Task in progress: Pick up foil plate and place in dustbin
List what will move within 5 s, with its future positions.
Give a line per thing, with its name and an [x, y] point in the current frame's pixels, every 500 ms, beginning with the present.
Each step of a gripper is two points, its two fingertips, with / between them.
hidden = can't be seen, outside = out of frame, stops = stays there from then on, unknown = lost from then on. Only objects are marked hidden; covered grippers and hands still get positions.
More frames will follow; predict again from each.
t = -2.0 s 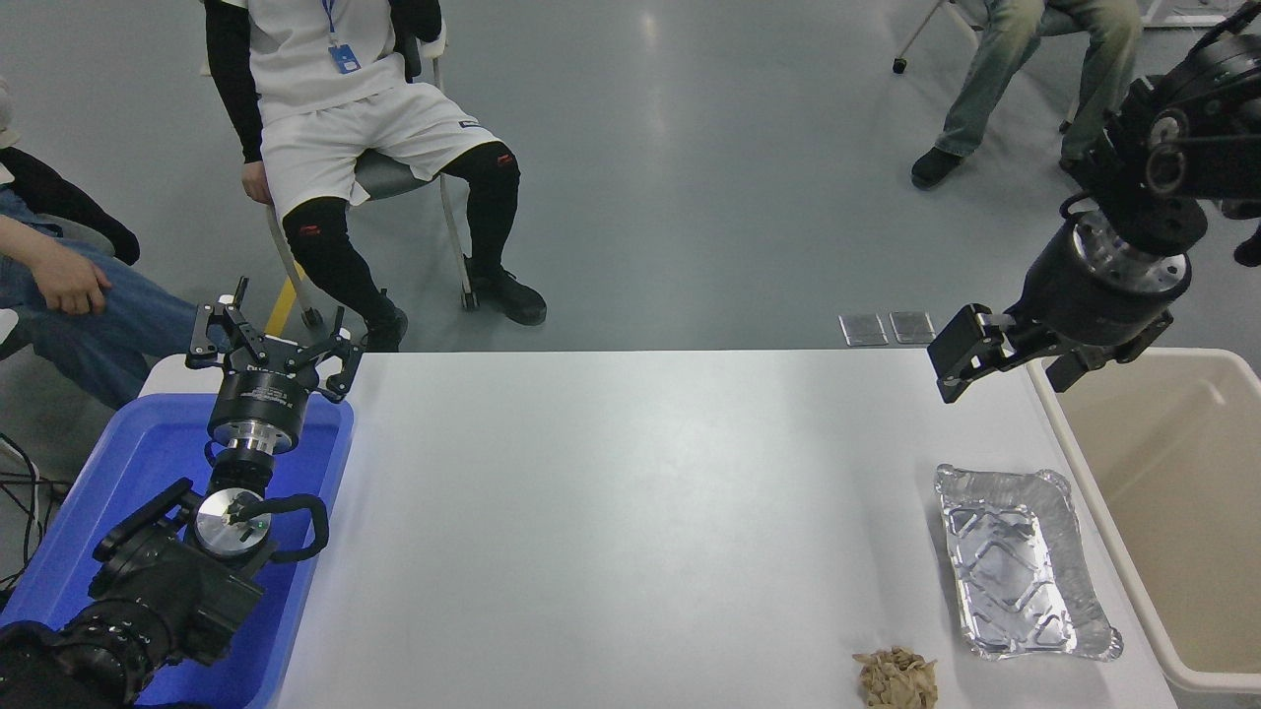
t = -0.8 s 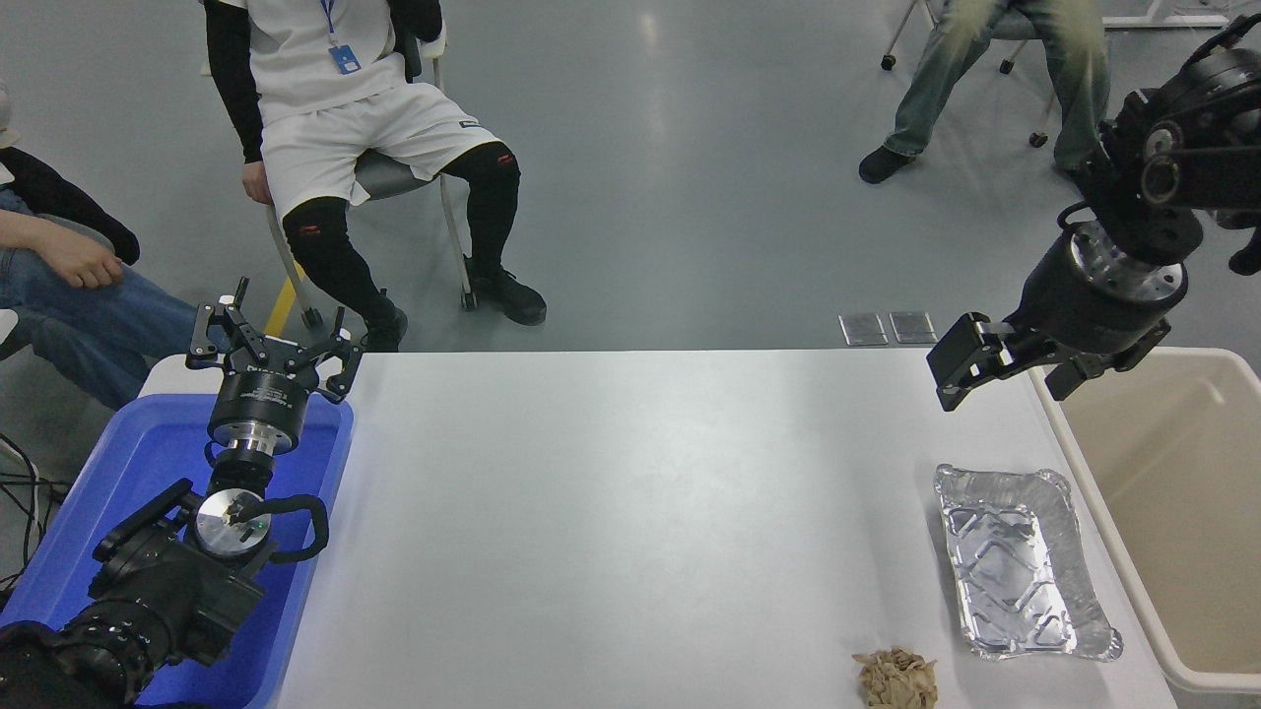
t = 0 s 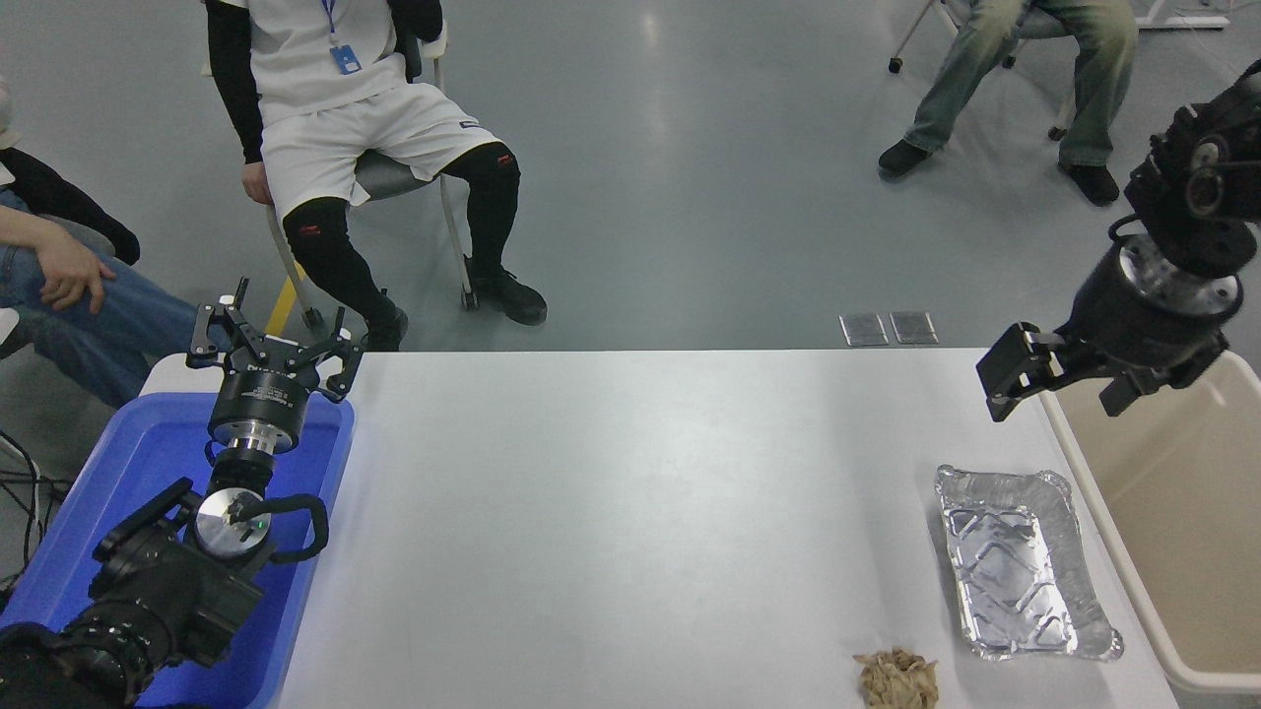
silver foil tray: [1021, 561] [1021, 561] [1021, 561] [1021, 561] [1021, 561] [1026, 562] [1035, 563] [1041, 563] [1053, 537] [1084, 458] [1121, 338]
robot's right gripper: [1012, 415]/[1119, 411] [1088, 446]/[1197, 460] [1102, 501]/[1203, 505] [1089, 536]/[1184, 542] [1052, 568]/[1139, 571] [1034, 568]/[1115, 573] [1074, 562]/[1098, 565] [1084, 573]/[1084, 573] [1103, 553]/[1103, 553] [1128, 477]/[1128, 477] [1180, 321]/[1180, 321]

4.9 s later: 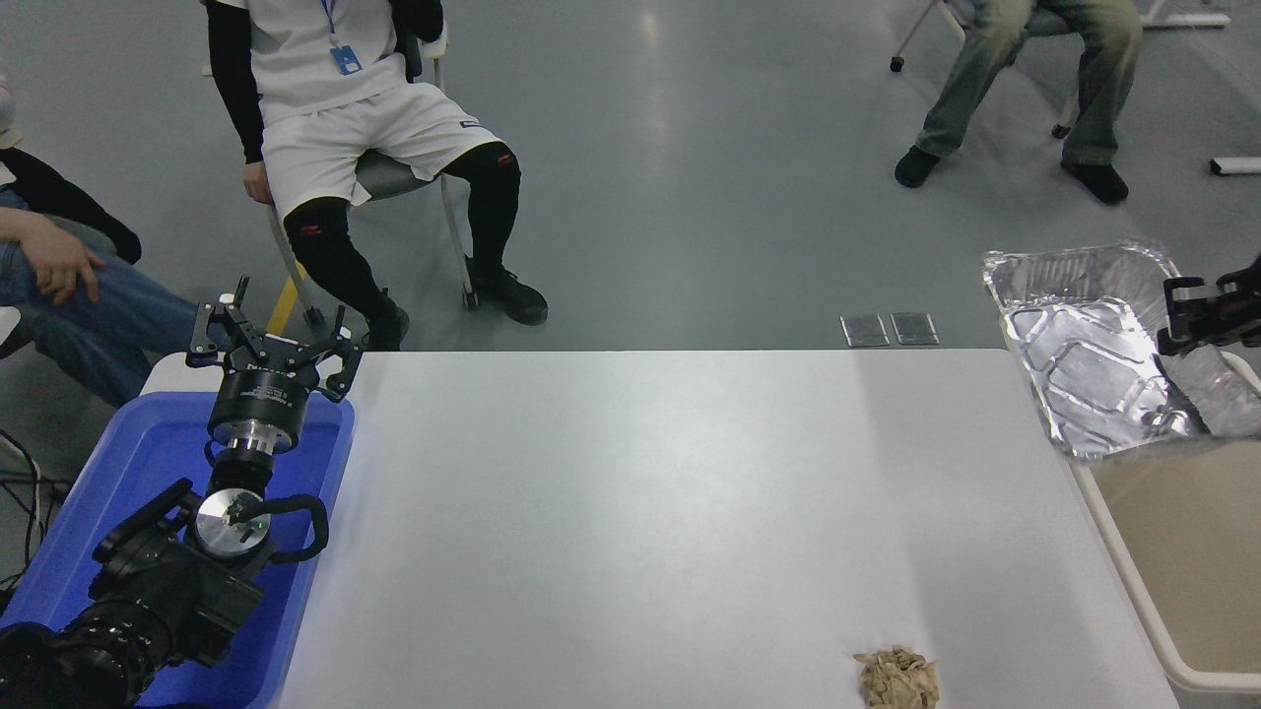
silver foil tray: [1117, 351] [1141, 271] [1186, 281] [1255, 331] hidden [1257, 459] [1247, 471] [1232, 488] [1237, 483] [1205, 547] [1141, 565]
robot's right gripper: [1173, 343]/[1173, 343] [1213, 258]/[1213, 258] outside outside outside outside outside outside outside outside outside

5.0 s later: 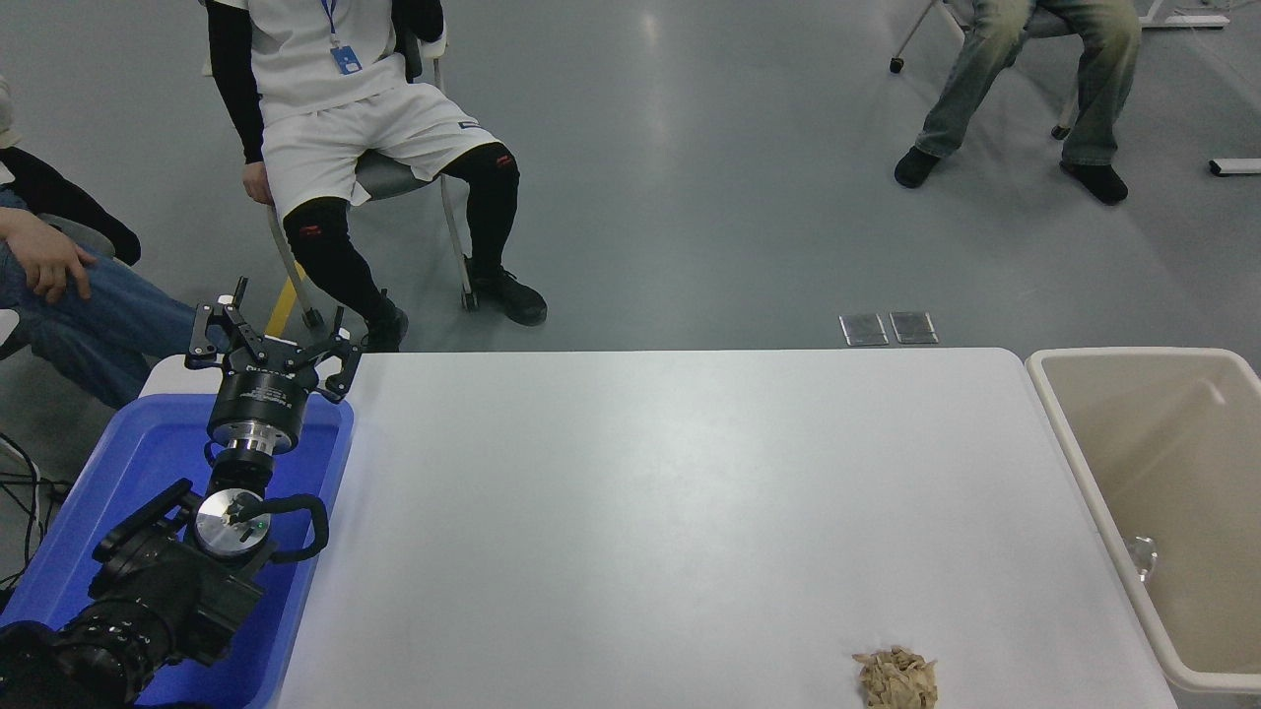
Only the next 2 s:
robot's right gripper: outside outside outside [1221, 421]/outside [1112, 465]/[1224, 478]

